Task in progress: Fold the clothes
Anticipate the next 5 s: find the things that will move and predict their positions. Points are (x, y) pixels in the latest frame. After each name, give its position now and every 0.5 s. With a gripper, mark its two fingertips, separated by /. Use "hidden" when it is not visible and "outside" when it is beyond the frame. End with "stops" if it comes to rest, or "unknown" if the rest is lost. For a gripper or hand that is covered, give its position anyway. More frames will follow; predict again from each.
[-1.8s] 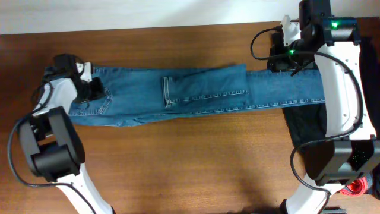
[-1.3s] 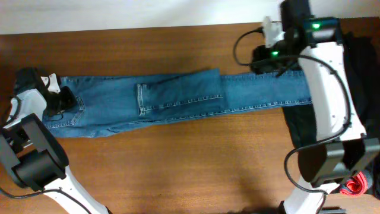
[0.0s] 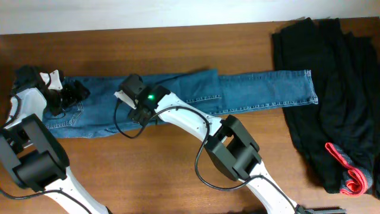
blue jeans: (153, 100) (156, 99) (160, 99) (163, 98) (163, 98) (163, 99) (163, 100) (163, 101) (163, 101) (162, 102) (169, 100)
robot's left gripper: (70, 105)/(90, 93) (70, 105)/(90, 93) (70, 105)/(90, 93) (70, 105)/(90, 93) (71, 105)/(91, 94) (71, 106)/(91, 94) (71, 106)/(91, 95) (71, 109)/(91, 97) (71, 110)/(91, 98) (71, 110)/(91, 98) (76, 112)/(97, 101)
robot's right gripper: (135, 117)/(144, 102) (147, 107)/(148, 107) (199, 64)/(200, 64) (266, 61)/(266, 61) (301, 73)/(301, 73) (312, 81)/(326, 82) (308, 80)/(330, 84) (304, 91)/(322, 97) (299, 95)/(313, 99) (305, 96)/(306, 96) (322, 71)/(323, 71)

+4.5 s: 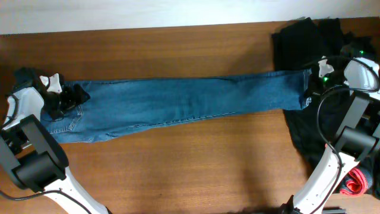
blue jeans: (162, 102) (169, 100) (153, 104) (141, 105) (132, 107) (131, 107) (129, 107) (127, 108) (125, 109) stops
robot's left gripper: (71, 110)/(91, 98) (76, 112)/(97, 101) (65, 104)/(89, 93) (54, 109)/(80, 98) stops
robot's right gripper: (305, 96)/(306, 96) (322, 71)/(323, 71) (286, 67)/(287, 67) (197, 79)/(198, 79) (162, 90)/(163, 90) (143, 101)/(144, 101) (128, 109)/(128, 108) (115, 102)/(116, 101) (106, 112)/(108, 110) (114, 106)/(128, 98) (189, 90)/(205, 87)

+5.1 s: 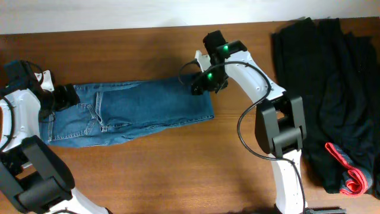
blue jeans: (122, 109) (122, 109) (133, 108) (155, 106) (155, 106) (156, 106) (152, 107) (146, 108) (91, 108) (83, 103) (100, 91)
robot's left gripper: (53, 110)/(79, 98) (54, 111)/(80, 99) (54, 111)/(80, 99) (55, 109)/(81, 97) (70, 111)/(93, 103) (94, 106)/(95, 106) (94, 107)/(95, 106) (79, 105)/(80, 104) (23, 110)/(25, 109) (14, 98)/(16, 96) (45, 73)/(47, 72)
robot's right gripper: (192, 93)/(207, 89) (198, 104)/(214, 98) (216, 102)/(216, 102) (248, 101)/(250, 101) (247, 101)/(249, 101) (247, 101)/(249, 101) (244, 100)/(254, 100) (268, 78)/(288, 80) (276, 79)/(296, 83) (246, 70)/(257, 69) (196, 83)/(204, 79)

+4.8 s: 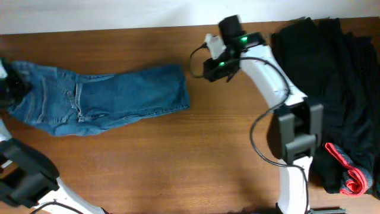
blue jeans: (93, 98) (111, 80) (125, 78) (135, 80) (146, 82) (163, 85) (179, 93) (174, 90) stops
robot's left gripper: (30, 86)/(32, 85) (63, 54)/(65, 53) (94, 45)/(95, 45) (119, 45)/(121, 45) (138, 50)/(140, 50) (157, 56)/(159, 56) (177, 71)/(187, 73) (175, 76)/(196, 81) (116, 61)/(140, 59) stops
robot's right gripper: (204, 76)/(214, 72) (189, 94)/(197, 90) (186, 96)/(194, 92) (178, 101)/(189, 96) (184, 88)/(199, 83) (203, 78)/(219, 75) (222, 73)/(239, 73) (230, 75)/(247, 76) (192, 91)/(209, 92) (187, 99)/(202, 100) (192, 106)/(193, 106)

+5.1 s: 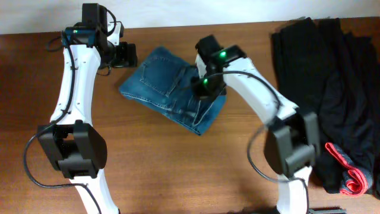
blue jeans: (175, 90) (181, 91) (192, 93) (200, 93) (204, 94) (207, 95) (205, 95) (176, 95) (127, 97) (97, 103) (85, 105)
robot's left gripper: (114, 62)/(138, 60) (114, 62)/(138, 60) (114, 63)/(141, 61) (150, 76)/(174, 78) (159, 86)/(183, 88) (160, 87)/(184, 90) (157, 89)/(181, 92) (134, 93)/(158, 91) (68, 122)/(87, 103) (48, 136)/(62, 113) (22, 82)/(44, 65)
robot's right gripper: (197, 100)/(197, 100) (209, 108)/(209, 108) (223, 108)/(224, 108) (235, 102)/(236, 102) (241, 99)/(243, 99) (242, 100)/(261, 101) (243, 100)/(263, 99) (242, 88)/(265, 86) (246, 87)/(270, 85) stops

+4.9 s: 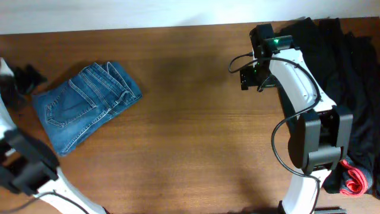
blue jeans: (85, 105) (85, 105) (85, 105) (81, 102) (65, 101) (59, 103) (56, 105) (55, 106) (55, 106) (55, 106) (52, 107)
robot's left gripper: (30, 98)/(48, 78) (69, 67)/(70, 67) (142, 94)/(142, 94) (135, 95)/(135, 95) (116, 84)/(117, 85) (98, 76)/(99, 76) (87, 77)/(88, 77) (80, 73)/(81, 73) (54, 55)/(84, 54) (71, 62)/(99, 59) (101, 89)/(121, 87)
robot's right gripper: (246, 87)/(270, 85) (246, 87)/(270, 86) (246, 88)/(270, 86) (246, 88)/(270, 86) (247, 89)/(270, 87) (247, 89)/(270, 87) (246, 89)/(269, 88) (245, 89)/(269, 88) (242, 85)/(270, 83) (235, 56)/(263, 54) (236, 67)/(264, 65)

